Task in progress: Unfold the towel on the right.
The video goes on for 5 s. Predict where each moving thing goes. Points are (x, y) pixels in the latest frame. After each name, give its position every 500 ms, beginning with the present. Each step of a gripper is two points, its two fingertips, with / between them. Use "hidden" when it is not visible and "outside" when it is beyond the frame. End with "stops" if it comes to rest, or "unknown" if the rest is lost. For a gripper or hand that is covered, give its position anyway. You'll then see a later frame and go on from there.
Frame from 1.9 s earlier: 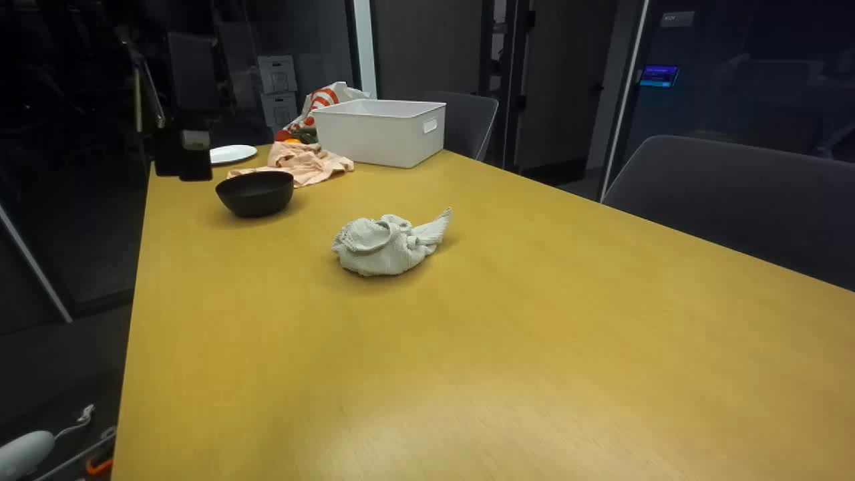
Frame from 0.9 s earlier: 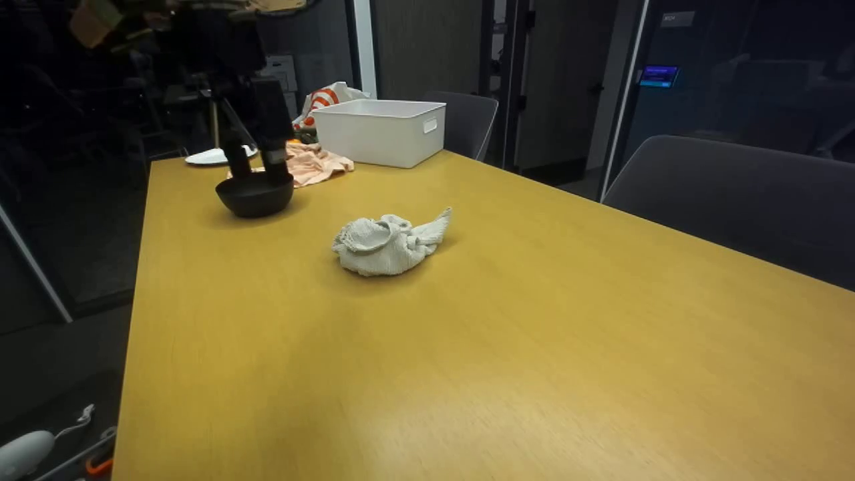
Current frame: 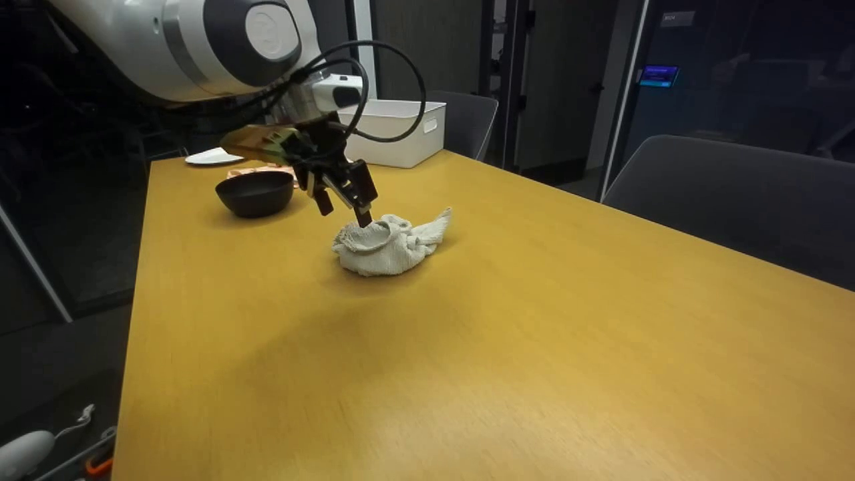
white towel: (387, 246) (388, 246) (390, 247) (388, 265) (386, 283) (383, 299) stops
gripper: (365, 224)/(329, 214) (388, 244)/(352, 236) (382, 247)/(364, 243) (386, 233)/(383, 233) (387, 243)/(384, 243) (365, 257)/(348, 256) (359, 255)/(331, 254) (365, 286)/(323, 279) (393, 301)/(354, 284) (388, 303)/(372, 293) (383, 287)/(379, 285)

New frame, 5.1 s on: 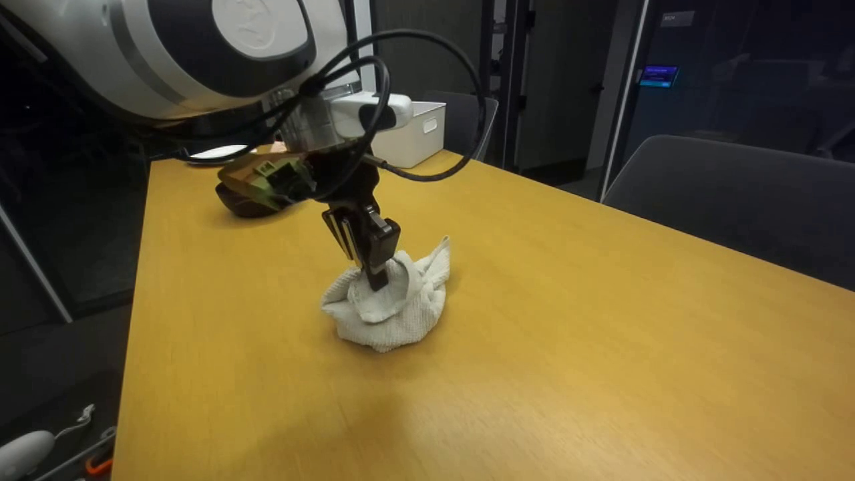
white towel: (389, 301) (368, 311) (324, 344) (345, 368) stops
gripper: (380, 286)/(376, 284) (330, 314)/(327, 313) (245, 374)/(242, 373) (257, 368)/(235, 355) (334, 273)/(294, 258) (335, 282)/(292, 267) (339, 297)/(296, 279) (349, 311)/(305, 291) (362, 319)/(316, 301) (353, 329)/(325, 317) (344, 324)/(341, 322)

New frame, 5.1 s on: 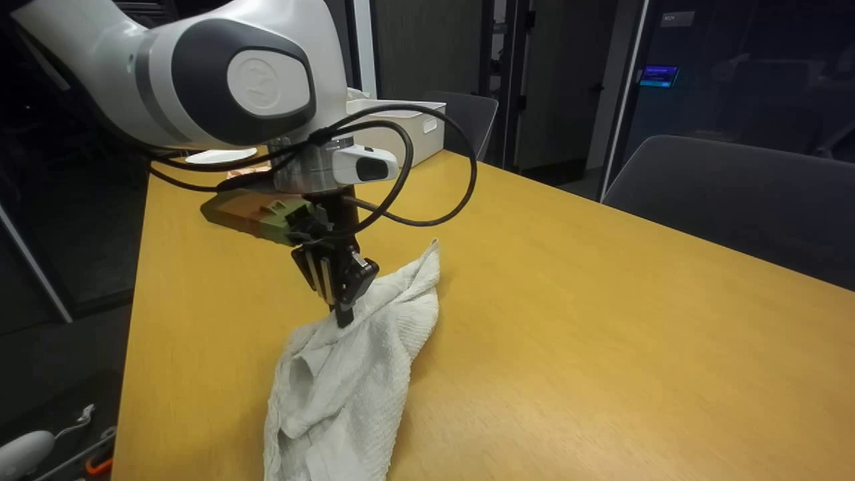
white towel: (350, 371) (319, 354) (281, 332) (259, 323) stops
gripper: (345, 323)/(341, 321) (332, 267)/(328, 266) (276, 228)/(271, 226) (267, 213)/(245, 202) (280, 237)/(232, 213) (264, 246)/(210, 238) (271, 236)/(218, 237) (265, 260)/(215, 254) (259, 282)/(209, 274) (259, 292)/(211, 285) (253, 296)/(233, 293)

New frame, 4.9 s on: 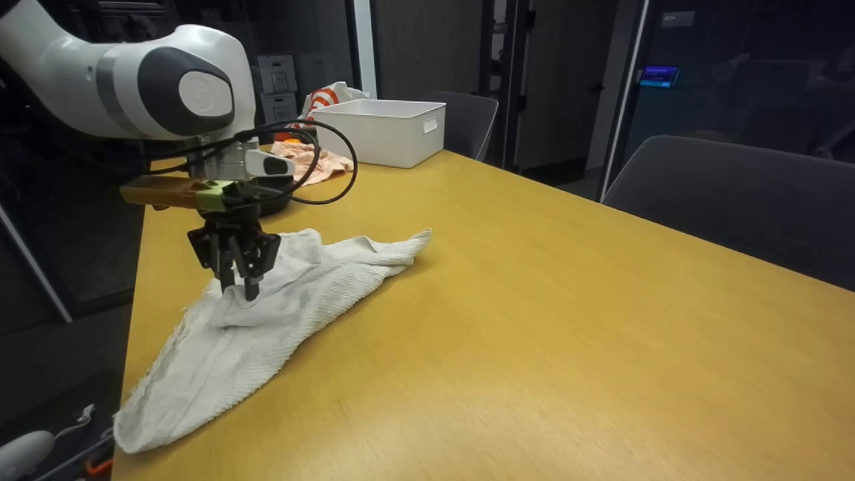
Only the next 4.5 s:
white towel: (259, 325) (259, 325) (260, 326) (264, 328) (275, 334) (293, 347) (308, 352) stops
gripper: (254, 296)/(230, 293) (253, 296)/(245, 295) (295, 293)/(287, 293) (343, 306)/(337, 307) (380, 323)/(376, 326) (401, 348)/(398, 352) (402, 342)/(395, 354) (377, 303)/(360, 311) (345, 240)/(319, 238) (313, 203)/(281, 194)

